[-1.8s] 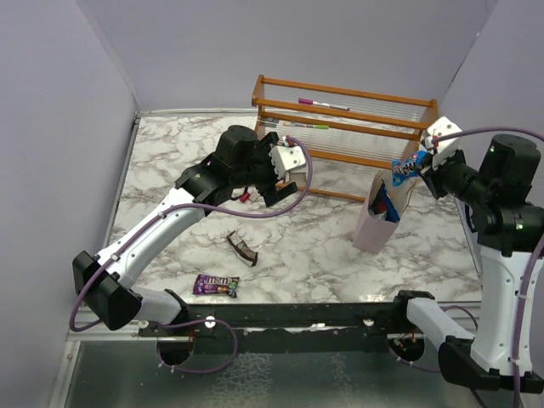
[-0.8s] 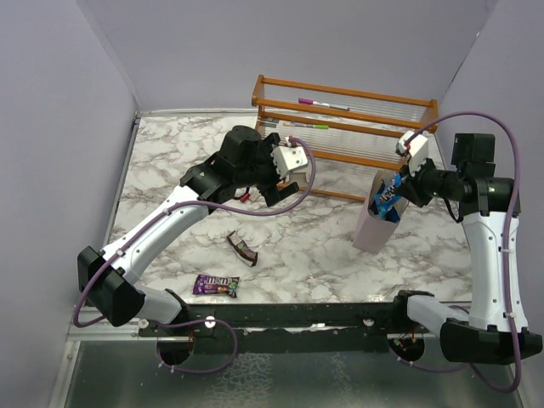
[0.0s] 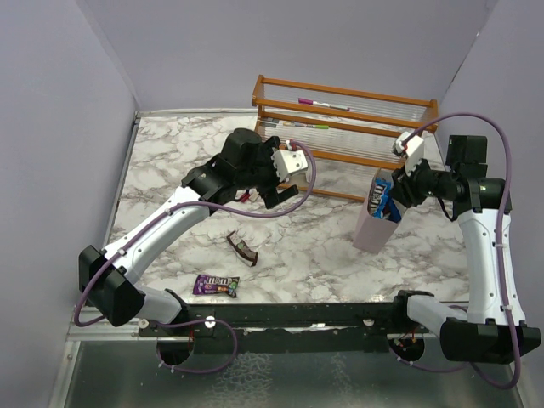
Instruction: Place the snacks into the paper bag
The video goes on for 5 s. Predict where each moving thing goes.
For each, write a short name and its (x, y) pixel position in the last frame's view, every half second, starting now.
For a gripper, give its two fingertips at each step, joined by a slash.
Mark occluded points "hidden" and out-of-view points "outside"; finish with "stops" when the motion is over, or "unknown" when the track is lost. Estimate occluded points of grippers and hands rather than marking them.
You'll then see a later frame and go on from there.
brown snack bar: (242, 249) (242, 249) (242, 249) (242, 249) (242, 249) (242, 249) (242, 249) (246, 248) (259, 235) (279, 205) (302, 174)
robot's left gripper: (281, 163)/(292, 195) (280, 162)/(292, 194) (264, 163)/(278, 193) (221, 179)/(237, 203) (219, 215)/(224, 241) (241, 228)/(233, 254) (243, 236)/(234, 255) (240, 243)/(237, 253) (248, 241)/(246, 248) (269, 217)/(268, 222) (291, 177)/(291, 182)
robot's right gripper: (388, 192)/(394, 185) (386, 192)/(394, 182) (380, 179)/(395, 165) (373, 172)/(397, 150) (366, 177)/(387, 152) (367, 184)/(387, 156) (366, 187)/(386, 159) (365, 188)/(385, 161) (365, 189)/(384, 163) (362, 193)/(380, 167) (358, 180)/(369, 155)

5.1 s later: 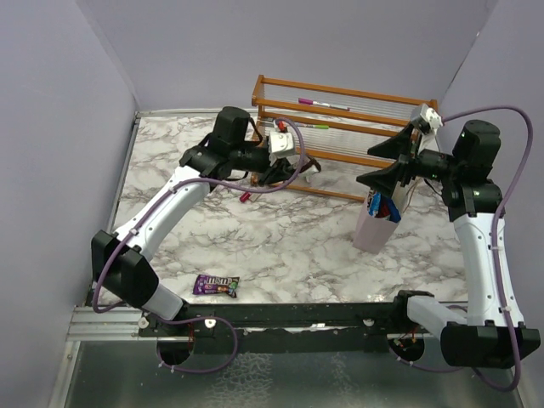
brown snack bar: (309, 167) (332, 165) (336, 164) (342, 165) (373, 154) (393, 171) (395, 186) (391, 196) (381, 209) (377, 206) (375, 204)
robot's left gripper: (296, 172)/(296, 177) (320, 175)/(321, 180) (327, 175)/(328, 180) (327, 170)/(330, 183) (301, 158)/(311, 185) (276, 152)/(289, 180) (275, 154)/(288, 182) stops
robot's right gripper: (357, 177)/(366, 151) (343, 174)/(349, 149) (342, 170)/(344, 164) (351, 167)/(351, 165) (382, 156)/(383, 154) (408, 171)/(410, 169) (402, 188)/(404, 186) (398, 197)/(399, 196) (389, 208)/(400, 199) (382, 207)/(392, 197) (376, 210)/(383, 202)

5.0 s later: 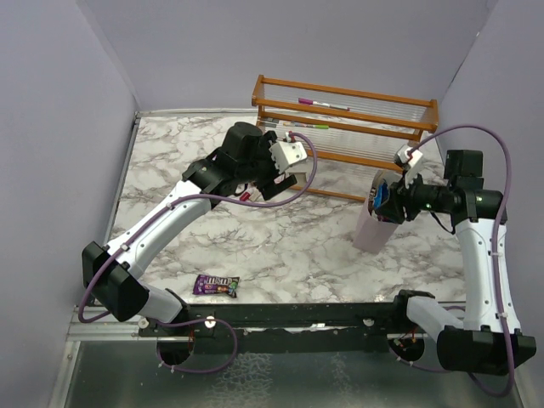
purple candy packet: (216, 286) (216, 286) (216, 286) (216, 286) (216, 286) (216, 286) (216, 286) (216, 286) (218, 287) (247, 276) (258, 272)
robot's left gripper: (274, 158)/(287, 185) (272, 158)/(284, 185) (271, 159)/(283, 186) (267, 160)/(279, 187) (257, 169)/(269, 195) (223, 183)/(239, 207) (207, 211)/(216, 238) (211, 248)/(208, 274) (218, 264)/(212, 284) (241, 259)/(240, 272) (262, 225)/(264, 246)
robot's right gripper: (376, 210)/(383, 202) (378, 210)/(380, 208) (388, 207)/(389, 206) (392, 207)/(393, 207) (387, 212)/(393, 208) (382, 199)/(405, 181) (378, 179)/(400, 159) (374, 177)/(395, 157) (374, 175)/(395, 156) (377, 175)/(399, 156) (378, 177)/(400, 159)

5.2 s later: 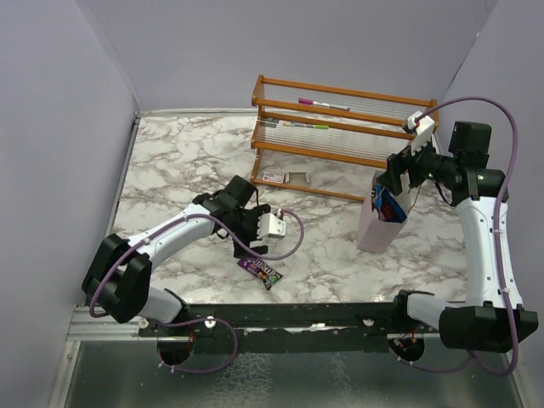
purple candy packet: (260, 271) (262, 271) (263, 272) (269, 263) (292, 229) (319, 186) (337, 159) (351, 162) (352, 163) (365, 158) (396, 152)
robot's left gripper: (260, 230)/(258, 257) (263, 257)/(252, 281) (269, 263)/(260, 283) (268, 265)/(265, 276) (296, 225)/(294, 236) (320, 176)/(320, 188) (336, 150)/(339, 162) (345, 156)/(348, 167) (347, 157)/(349, 169) (333, 157)/(338, 190) (292, 149)/(303, 185)
robot's right gripper: (378, 178)/(400, 160) (378, 180)/(401, 162) (377, 180)/(399, 161) (373, 186)/(392, 167) (365, 186)/(379, 165) (366, 175)/(379, 157) (363, 162)/(372, 152) (359, 159)/(362, 155) (359, 159)/(360, 158) (368, 158)/(369, 158) (419, 147)/(420, 146)

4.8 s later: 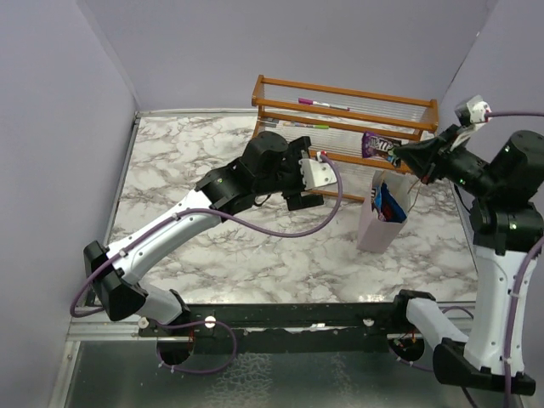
purple candy packet: (382, 149) (417, 158) (407, 178) (410, 180) (407, 184) (397, 191) (390, 195) (390, 199) (414, 224) (421, 224) (424, 224)
pink paper bag: (382, 213) (382, 213) (382, 213) (382, 213) (382, 213) (382, 213) (382, 213) (382, 213) (412, 222) stops
robot's left gripper: (308, 156)/(317, 193) (281, 141)/(295, 176) (277, 140)/(292, 174) (279, 142)/(293, 175) (279, 143)/(293, 176) (279, 143)/(293, 176) (278, 142)/(292, 175) (274, 143)/(289, 176) (270, 140)/(286, 173) (270, 141)/(286, 173) (232, 122)/(259, 144)
robot's right gripper: (396, 148)/(397, 147) (427, 158)/(429, 157) (416, 172)/(417, 172) (416, 172)/(418, 172) (414, 175)/(415, 174) (401, 188)/(402, 187) (391, 196)/(392, 195) (388, 193)/(397, 187) (381, 194)/(394, 183) (385, 194)/(399, 185) (385, 158)/(409, 143)

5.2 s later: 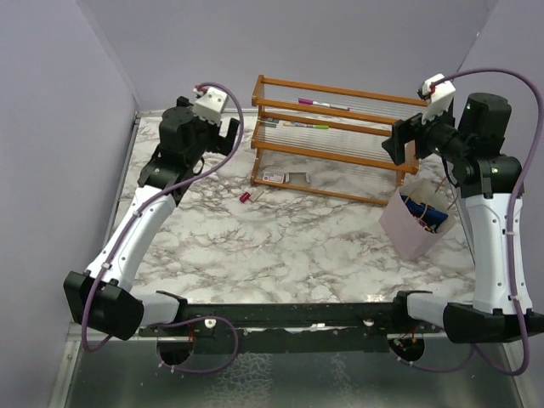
pink paper bag: (416, 220) (416, 220) (416, 220) (416, 220) (416, 220) (416, 220) (416, 220) (416, 220) (415, 220) (412, 218) (400, 213)
robot's left gripper: (201, 117)/(234, 131) (175, 119)/(212, 129) (172, 117)/(209, 128) (164, 115)/(203, 124) (166, 118)/(203, 127) (173, 119)/(209, 130) (177, 121)/(213, 133) (180, 122)/(215, 135) (183, 123)/(217, 136) stops
robot's right gripper: (383, 143)/(416, 125) (409, 125)/(454, 112) (420, 135)/(466, 128) (435, 135)/(483, 133) (434, 139)/(482, 136) (427, 141)/(474, 135) (409, 167)/(450, 151) (405, 195)/(439, 183) (406, 196)/(414, 192) (399, 180)/(400, 180) (393, 169)/(395, 168)

